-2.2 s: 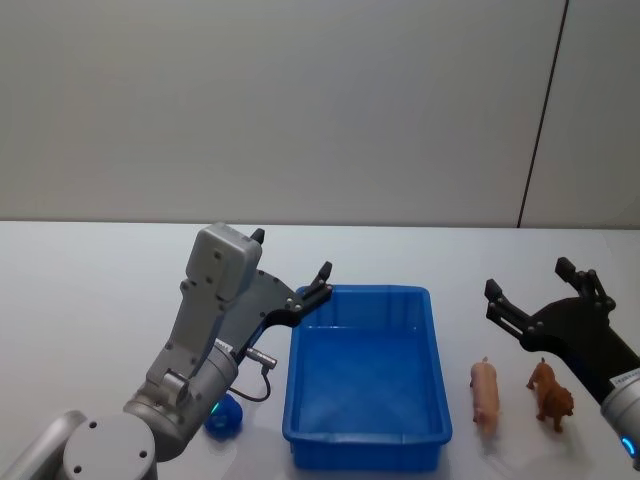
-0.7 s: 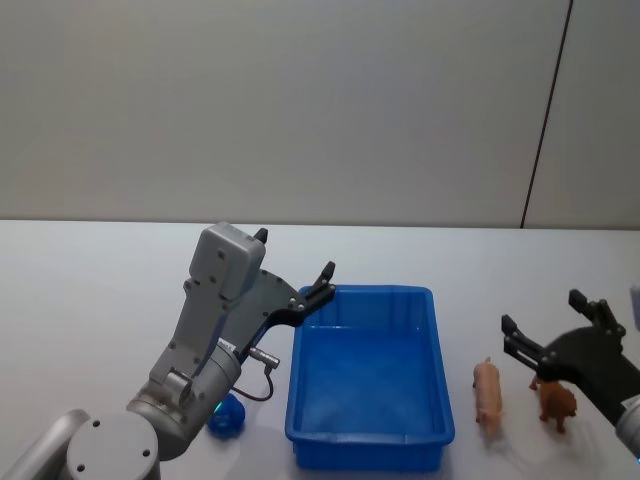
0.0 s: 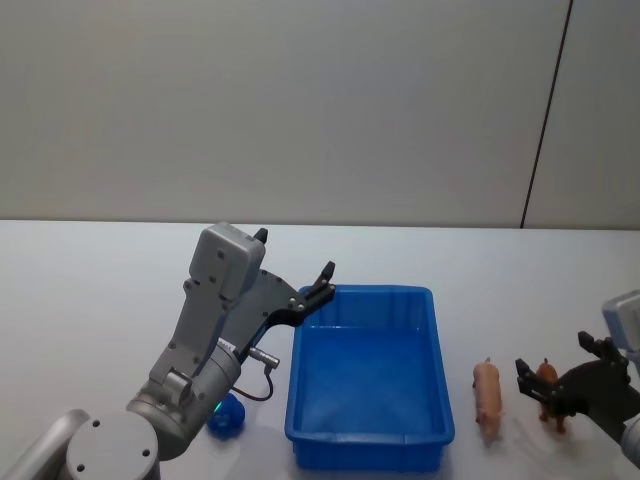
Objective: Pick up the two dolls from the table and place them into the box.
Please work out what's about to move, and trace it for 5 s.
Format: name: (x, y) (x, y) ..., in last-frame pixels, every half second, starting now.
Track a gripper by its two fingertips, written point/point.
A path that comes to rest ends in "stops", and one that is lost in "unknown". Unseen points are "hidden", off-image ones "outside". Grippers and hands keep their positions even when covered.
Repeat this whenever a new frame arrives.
brown toy lion: (553, 395) (551, 395) (554, 392) (554, 381) (543, 353) (499, 304) (430, 304) (362, 367) (341, 384) stops
robot's right gripper: (516, 364)/(574, 337) (520, 386)/(575, 358) (531, 393)/(574, 371) (541, 394)/(563, 382) (531, 358)/(555, 346) (485, 305)/(508, 291) (416, 313)/(437, 297) (376, 339)/(408, 312) (381, 346)/(429, 308) (426, 357)/(476, 321) (464, 373)/(515, 341)

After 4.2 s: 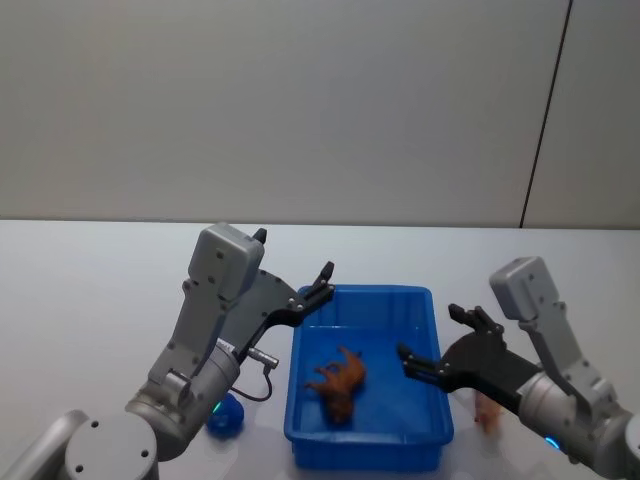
pink toy pig: (485, 395) (485, 395) (485, 395) (485, 395) (483, 393) (483, 383) (482, 340) (458, 319) (406, 355) (388, 368) (388, 368)
robot's right gripper: (398, 347)/(447, 310) (445, 363)/(496, 330) (468, 377)/(519, 347) (466, 393)/(516, 364) (467, 411)/(508, 387) (477, 402)/(496, 391) (478, 357)/(497, 347) (454, 308)/(473, 297) (407, 330)/(429, 314) (390, 351)/(433, 317) (427, 334)/(477, 300)

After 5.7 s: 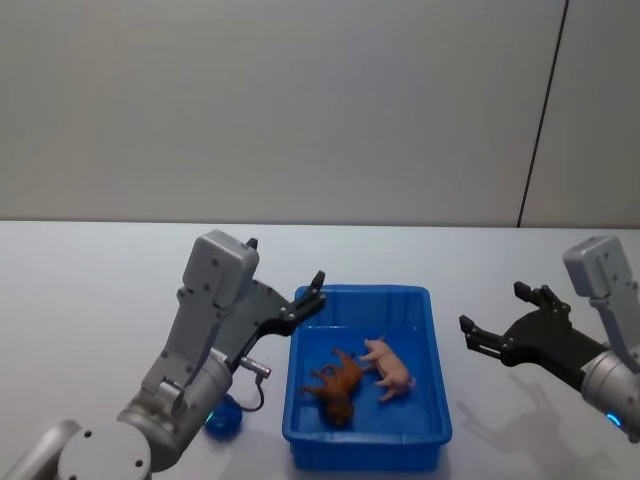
round blue toy: (224, 416) (224, 416) (224, 416) (224, 416) (224, 416) (224, 416) (227, 397) (231, 365) (268, 365) (304, 365) (326, 365)
robot's left gripper: (251, 247)/(313, 278) (226, 298)/(288, 327) (210, 346)/(269, 374) (203, 368)/(257, 398) (201, 386)/(252, 416) (212, 398)/(242, 415) (219, 401)/(236, 411) (232, 353)/(245, 361) (296, 293)/(305, 300) (342, 268)/(373, 293) unknown

